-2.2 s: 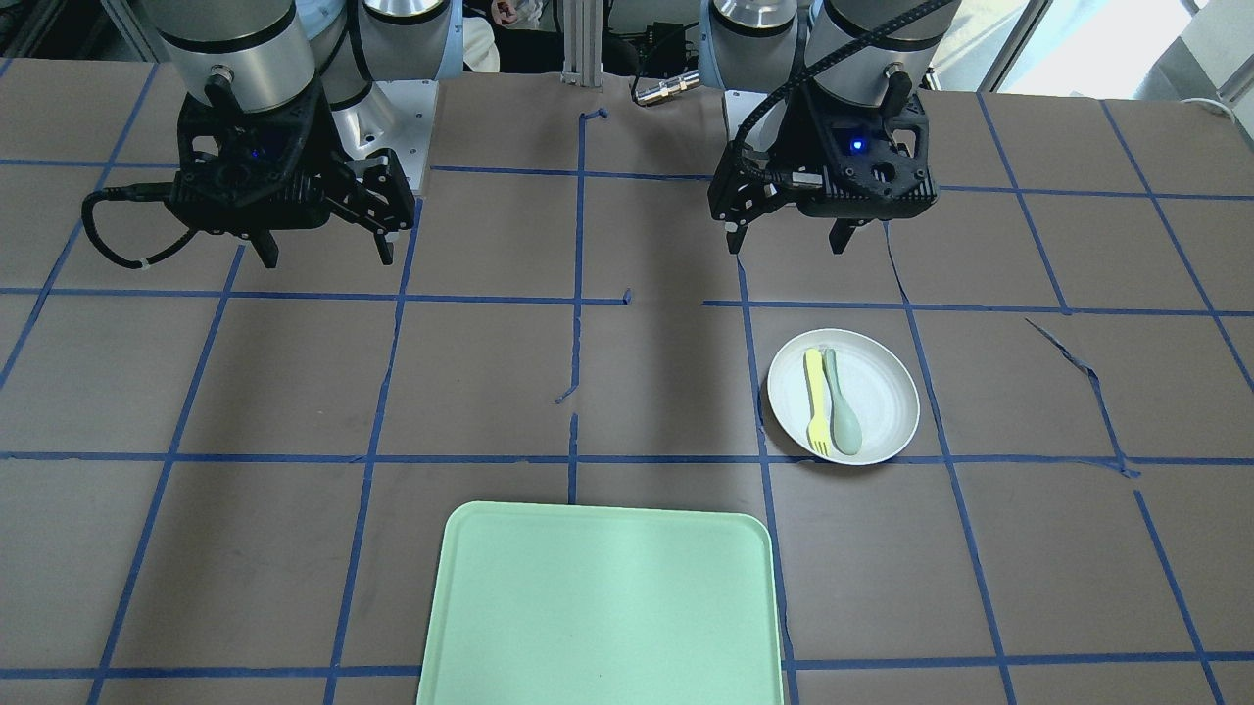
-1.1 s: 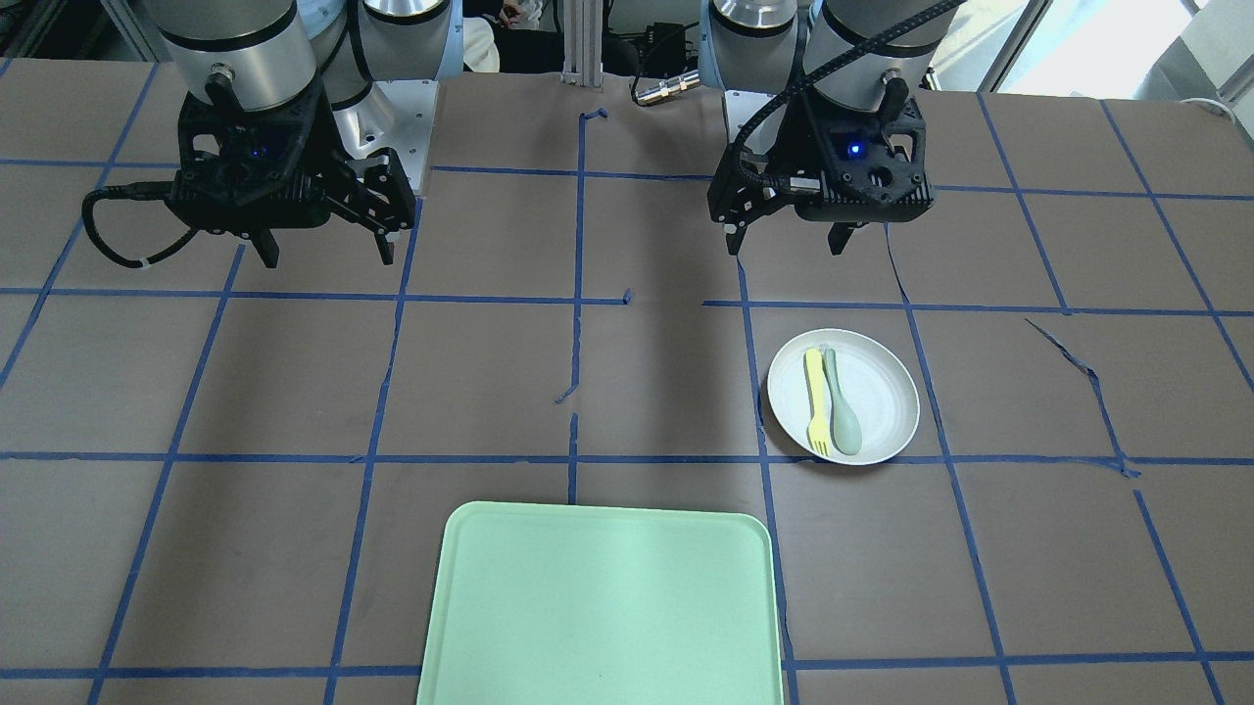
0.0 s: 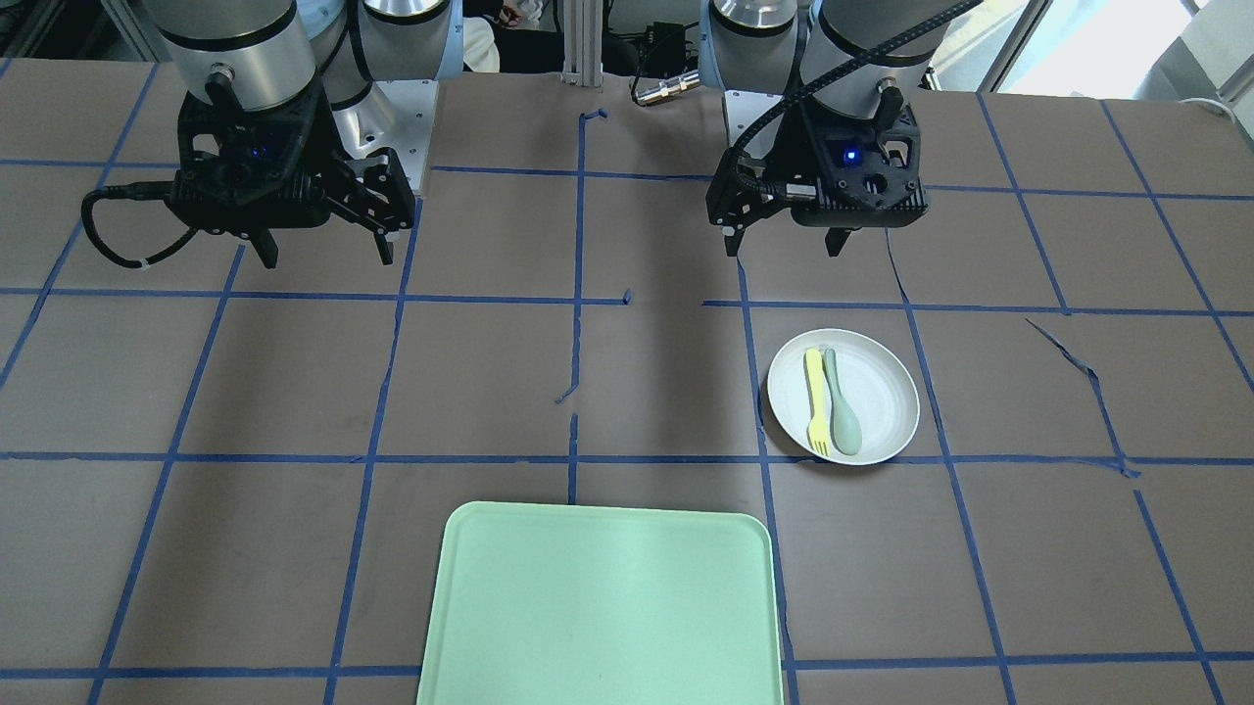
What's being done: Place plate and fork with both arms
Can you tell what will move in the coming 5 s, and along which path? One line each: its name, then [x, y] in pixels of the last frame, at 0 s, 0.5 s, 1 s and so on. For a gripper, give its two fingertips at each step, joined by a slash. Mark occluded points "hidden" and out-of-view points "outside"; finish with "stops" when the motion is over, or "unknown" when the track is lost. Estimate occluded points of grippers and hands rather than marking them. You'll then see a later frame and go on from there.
white round plate: [843, 396] [843, 396] [843, 396] [843, 396] [841, 396] [835, 396] [769, 467] [701, 542] [640, 607] [620, 621] [609, 629]
yellow plastic fork: [817, 401] [817, 401] [817, 401] [817, 401] [815, 401] [808, 400] [741, 471] [672, 547] [611, 614] [593, 631] [584, 640]
grey-green plastic spoon: [841, 403] [841, 403] [841, 403] [841, 403] [839, 403] [833, 401] [767, 469] [698, 541] [636, 604] [619, 623] [609, 633]
robot's left gripper: [825, 250]/[732, 250] [826, 287]/[740, 287] [887, 372]/[817, 374] [922, 381]/[872, 384] [916, 390]/[888, 392] [899, 393]/[894, 393] [888, 415]/[885, 415] [814, 496]/[812, 496] [720, 603]/[717, 603] [698, 632]/[692, 632] [773, 586]/[707, 586]

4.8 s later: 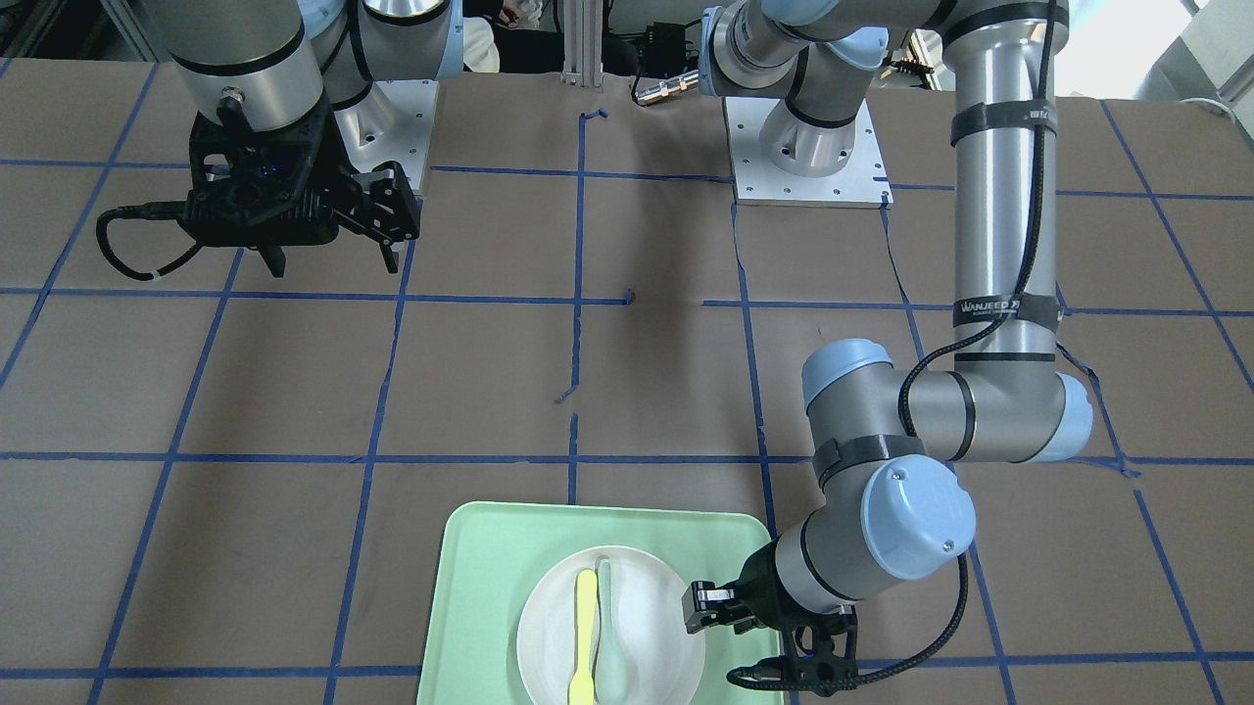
yellow plastic fork: [584, 640] [584, 640] [584, 640] [584, 640] [584, 640] [584, 640] [584, 640] [584, 640] [584, 640] [566, 637] [536, 630]
robot's left gripper: [725, 625]/[689, 625] [830, 488]/[743, 488] [843, 292]/[746, 295] [808, 254]/[716, 257] [805, 266]/[714, 269] [802, 272]/[712, 276] stops
robot's right gripper: [388, 269]/[283, 272] [388, 269]/[283, 271] [389, 273]/[284, 276] [406, 316]/[300, 319] [507, 509]/[405, 504] [592, 599]/[511, 591] [598, 621]/[545, 617] [595, 633]/[556, 631] [597, 633]/[565, 631] [595, 630]/[573, 629] [593, 630]/[576, 629]

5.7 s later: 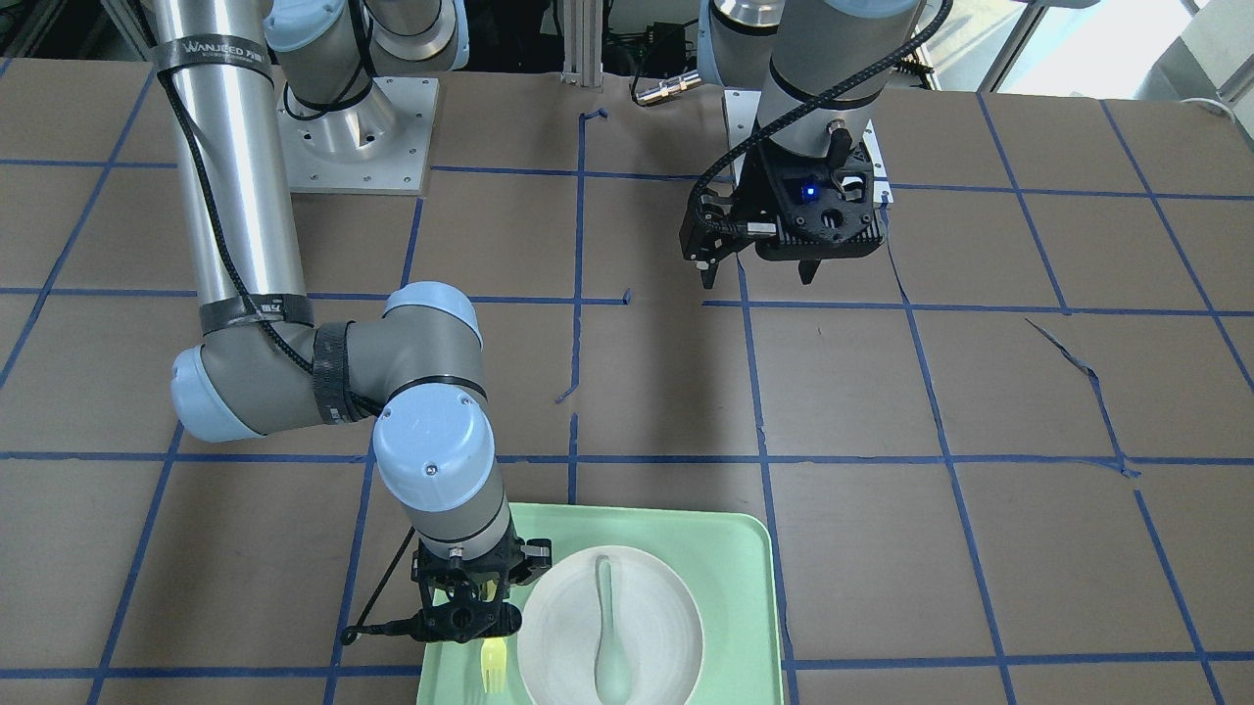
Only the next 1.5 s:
robot's right gripper: [505, 594]/[488, 596] [499, 597]/[481, 599] [489, 533]/[405, 540] [435, 352]/[332, 355]

